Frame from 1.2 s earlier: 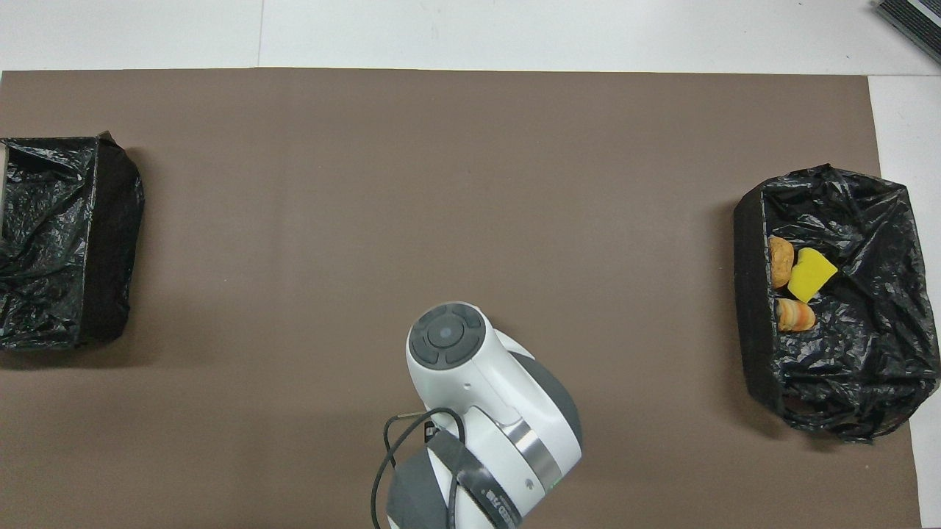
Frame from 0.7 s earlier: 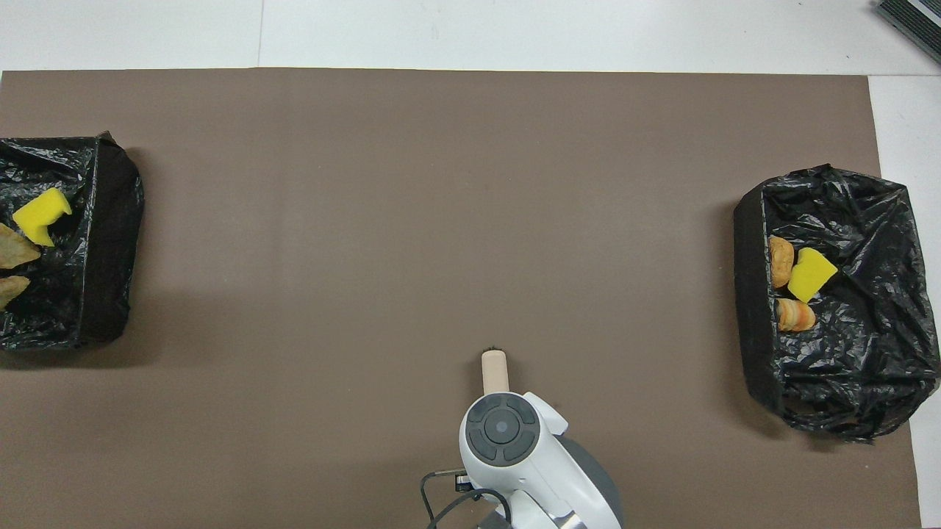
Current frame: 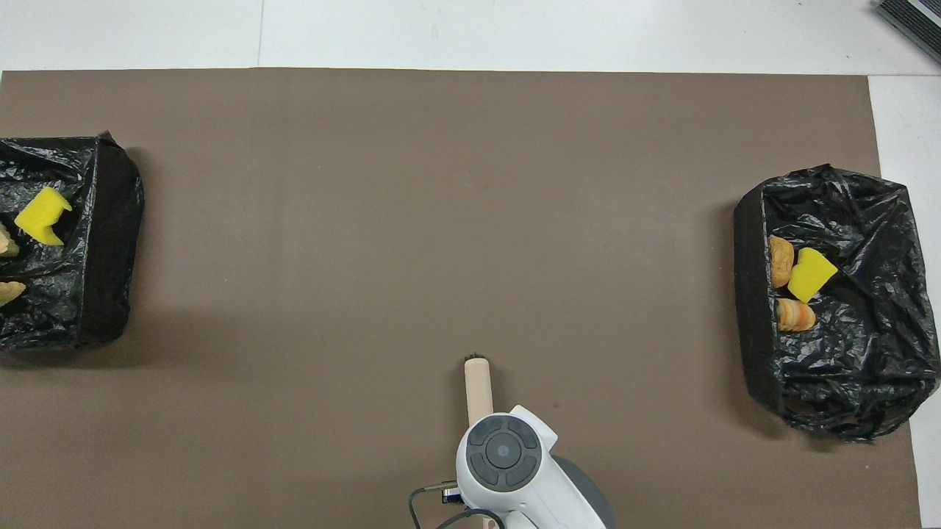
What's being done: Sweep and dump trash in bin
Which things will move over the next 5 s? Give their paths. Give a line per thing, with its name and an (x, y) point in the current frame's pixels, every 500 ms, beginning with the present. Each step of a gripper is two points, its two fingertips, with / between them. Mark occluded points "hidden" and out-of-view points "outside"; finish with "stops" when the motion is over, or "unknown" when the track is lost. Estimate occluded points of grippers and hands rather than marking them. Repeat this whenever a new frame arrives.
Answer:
beige dustpan: hidden (47, 242) (188, 246) (327, 249) (397, 234) (423, 218) (444, 219) (459, 227) stops
robot's left gripper: outside outside (125, 268)/(122, 245) (305, 305)/(288, 289) (401, 278)/(381, 273) (433, 263)/(413, 262) (468, 278)/(450, 279) (466, 266)/(411, 269) (309, 223)/(241, 213) (166, 226)/(85, 212) (77, 258)/outside
robot's right gripper: (499, 491)/(478, 494) (547, 430)/(486, 435) (628, 309)/(567, 317) (761, 236)/(700, 250) (856, 221)/(785, 225) (862, 258)/(783, 248) (876, 275)/(795, 263) (873, 277)/(793, 265) (877, 282)/(797, 269) (888, 283)/(807, 269) (894, 277)/(813, 271)

